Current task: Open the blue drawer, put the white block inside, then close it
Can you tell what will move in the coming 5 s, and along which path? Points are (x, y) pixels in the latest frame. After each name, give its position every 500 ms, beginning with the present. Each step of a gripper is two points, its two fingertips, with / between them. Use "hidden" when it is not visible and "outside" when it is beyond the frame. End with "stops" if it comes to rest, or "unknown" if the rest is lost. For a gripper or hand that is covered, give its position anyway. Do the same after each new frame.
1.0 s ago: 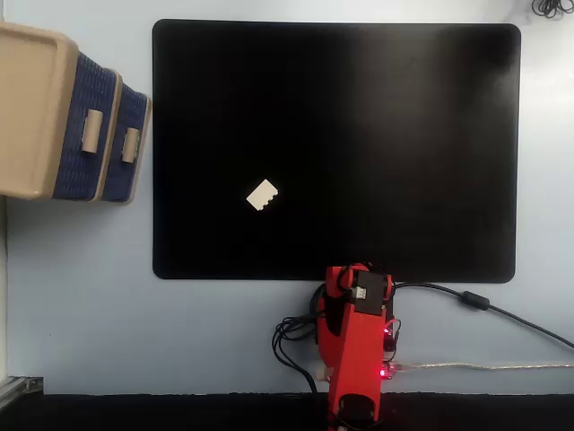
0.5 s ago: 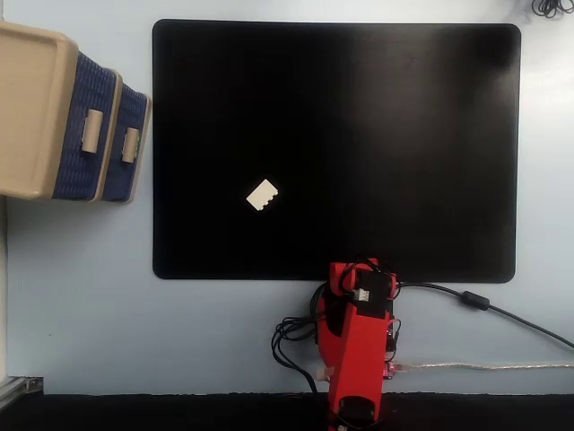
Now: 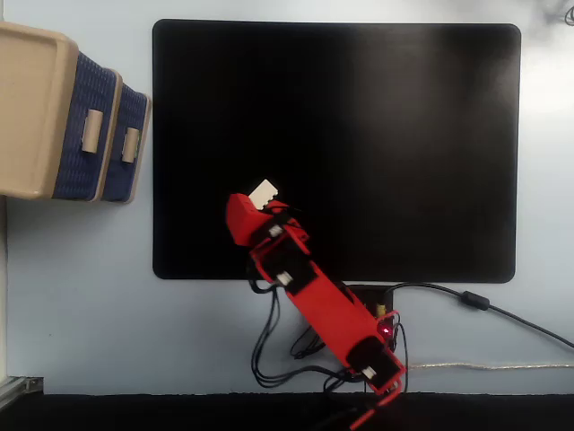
blue drawer with beige handle: (124, 144) (124, 144) (125, 144) (127, 144) (128, 144) (140, 148) (151, 153) (156, 154) stops
white block: (262, 195) (262, 195) (262, 195) (262, 195) (262, 195) (262, 195) (262, 195) hidden hidden hidden (157, 167)
gripper: (264, 206)/(240, 202) (176, 146)/(163, 140) (148, 149)/(135, 145) (132, 145)/(122, 142) (143, 154)/(140, 153) (199, 176)/(193, 173) (267, 209)/(252, 192) (270, 207)/(256, 190) (269, 204)/(256, 190) (266, 194)/(258, 187) (167, 169)/(153, 162)

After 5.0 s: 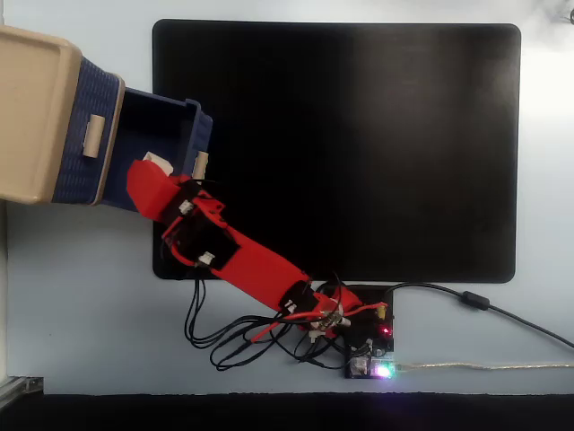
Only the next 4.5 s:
blue drawer with beige handle: (156, 154) (156, 154) (156, 154) (154, 153) (126, 146) stops
white block: (157, 167) (157, 156) (152, 148) (151, 147) hidden hidden hidden hidden hidden hidden
gripper: (167, 169)/(153, 162) (167, 158)/(148, 147) (256, 162)/(230, 156) (230, 168)/(206, 166) (155, 152)/(129, 149) (199, 142)/(172, 133) (344, 223)/(318, 228) (360, 284)/(338, 279) (360, 283)/(338, 280) unknown

